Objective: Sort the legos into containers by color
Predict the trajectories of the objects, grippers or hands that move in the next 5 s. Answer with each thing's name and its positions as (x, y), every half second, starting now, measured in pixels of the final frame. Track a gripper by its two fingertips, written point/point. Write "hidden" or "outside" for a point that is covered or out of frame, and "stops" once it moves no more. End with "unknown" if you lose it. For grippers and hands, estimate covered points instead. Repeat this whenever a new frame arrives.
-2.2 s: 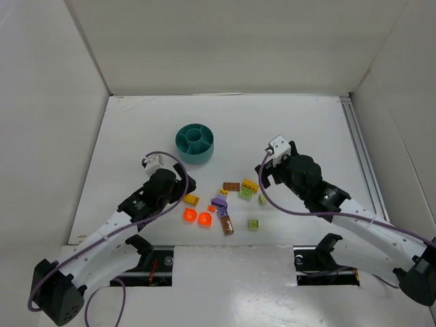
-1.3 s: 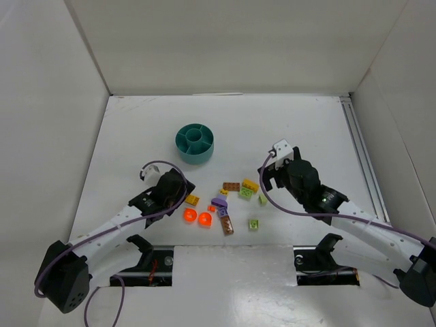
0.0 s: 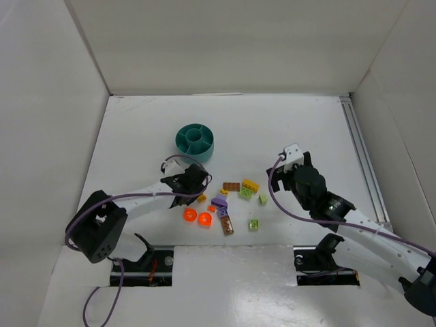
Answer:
flat yellow brick: (199, 197) hidden hidden hidden hidden hidden hidden (183, 147) stops
long yellow brick: (251, 185) (251, 185) (251, 185) (251, 185) (251, 185) (251, 185) (251, 185) (251, 185) hidden hidden (192, 139)
robot's left gripper: (194, 194)/(200, 189) (194, 180)/(200, 175) (163, 139)/(169, 134) (171, 136)/(177, 132) (174, 136)/(180, 132) (169, 143)/(185, 129) (173, 167)/(194, 156) (174, 177)/(195, 167) (172, 182)/(192, 171) (165, 184)/(184, 171) (159, 193)/(174, 176)
robot's right gripper: (271, 172)/(294, 161) (272, 171)/(295, 161) (275, 171)/(298, 161) (275, 173)/(298, 163) (275, 174)/(297, 163) (271, 176)/(292, 163) (242, 193)/(251, 173) (240, 183)/(249, 170) (250, 181)/(253, 176) (240, 177)/(242, 173) (185, 137)/(186, 132)

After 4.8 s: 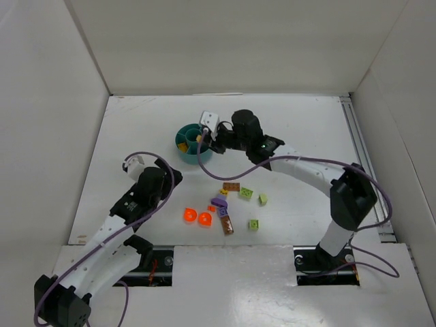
long yellow brick: (200, 140) (175, 138) (175, 136) (177, 138) (182, 145) (182, 145) (182, 145) (182, 145) (182, 145) hidden (182, 145)
round orange piece: (190, 215) (190, 215) (190, 215) (190, 215) (190, 215) (190, 215) (190, 215) (190, 213) (190, 197) (183, 139) (179, 119)
robot's left gripper: (162, 189)/(178, 172) (155, 194)/(170, 176) (156, 194)/(171, 175) (157, 193)/(172, 175) (162, 195)/(178, 179) (171, 212)/(186, 199) (181, 214)/(187, 210) (184, 216)/(186, 215) (185, 203)/(185, 203) (178, 139)/(179, 138) (173, 119)/(174, 119)
robot's right gripper: (200, 142)/(202, 138) (171, 139)/(173, 135) (172, 135)/(173, 131) (171, 138)/(175, 129) (175, 140)/(184, 122) (222, 163)/(237, 144) (239, 169)/(257, 151) (242, 170)/(260, 153) (246, 167)/(265, 151) (258, 166)/(280, 151) (264, 165)/(285, 151)

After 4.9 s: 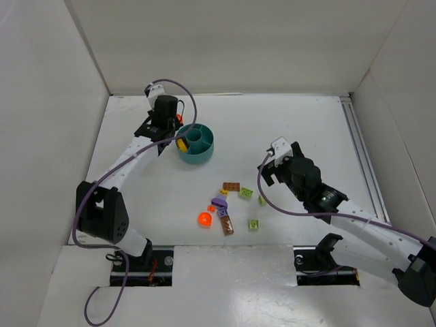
round orange piece: (177, 119) (187, 121) hidden hidden (178, 131) (178, 131) (178, 131) (178, 130) (176, 131) (177, 119) (183, 119)
robot's left gripper: (172, 121)/(172, 121) (181, 121)/(182, 121) (180, 123)/(184, 122) (176, 121)/(183, 120) (160, 121)/(167, 118) (169, 130)/(176, 128) (175, 126)/(181, 125) (173, 129)/(176, 128) (173, 129)/(174, 129) (167, 108)/(168, 108) (184, 120)/(185, 120)
robot's right gripper: (264, 165)/(285, 151) (267, 165)/(288, 151) (268, 165)/(289, 151) (269, 164)/(291, 150) (268, 163)/(289, 149) (274, 136)/(295, 122) (280, 139)/(301, 125) (281, 138)/(302, 124) (281, 138)/(302, 124) (283, 138)/(305, 124) (284, 141)/(306, 127)

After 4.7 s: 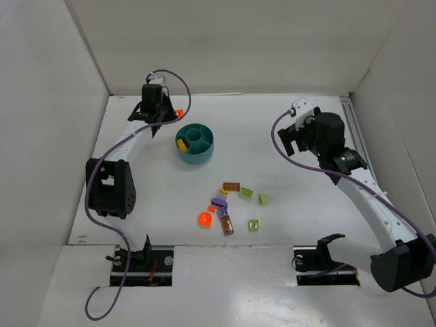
round orange piece: (178, 114) (186, 122) (192, 127) (193, 127) hidden hidden hidden hidden hidden hidden hidden
robot's left gripper: (174, 113)/(175, 113) (184, 121)/(185, 121) (189, 126)/(191, 126) (188, 129)/(192, 129) (181, 121)/(192, 119) (184, 151)/(206, 147) (204, 227)/(222, 219) (198, 233)/(207, 224) (198, 225)/(203, 219) (200, 220)/(204, 216) (202, 214)/(202, 213)
robot's right gripper: (284, 139)/(305, 125) (285, 141)/(307, 127) (287, 142)/(309, 129) (288, 142)/(310, 129) (285, 143)/(307, 128) (281, 149)/(301, 134) (272, 168)/(290, 152) (273, 168)/(292, 152) (273, 168)/(292, 152) (274, 167)/(293, 152) (276, 166)/(295, 151)

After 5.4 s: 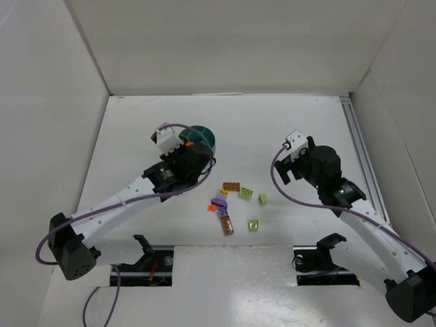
round orange piece: (189, 146) (176, 107) hidden (191, 120) (191, 125) (191, 126) (193, 128) (192, 129) hidden (190, 132) (189, 136)
robot's left gripper: (185, 151)/(186, 151) (172, 104)/(173, 104) (183, 108)/(184, 108) (187, 114)/(188, 115) (186, 120)/(187, 121) (186, 121)/(187, 121) (186, 124)/(188, 125) (183, 127)/(188, 129) (179, 119)/(188, 122) (183, 114)/(184, 115) (189, 123)/(189, 123)
robot's right gripper: (277, 166)/(297, 150) (273, 151)/(292, 135) (272, 149)/(291, 132) (276, 148)/(295, 132) (278, 148)/(298, 132) (280, 148)/(300, 132) (282, 149)/(303, 133) (284, 149)/(305, 134) (284, 150)/(304, 134) (284, 151)/(306, 135) (286, 153)/(308, 137)

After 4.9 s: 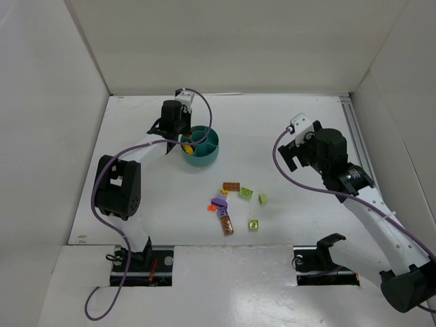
tiny orange brick: (211, 208) (211, 208) (211, 208) hidden hidden hidden hidden (216, 238) hidden hidden hidden
robot's left gripper: (189, 123)/(189, 123) (186, 125)/(187, 125) (165, 131)/(188, 122) (202, 222)/(218, 219) (207, 217)/(219, 215) (207, 207)/(217, 205) (211, 205)/(215, 204) (215, 231)/(221, 230) (214, 241)/(222, 239) (215, 241)/(219, 240) (211, 237)/(215, 236)
robot's right gripper: (286, 153)/(307, 137) (282, 155)/(303, 139) (259, 170)/(275, 150) (265, 187)/(282, 171) (269, 187)/(287, 171) stops

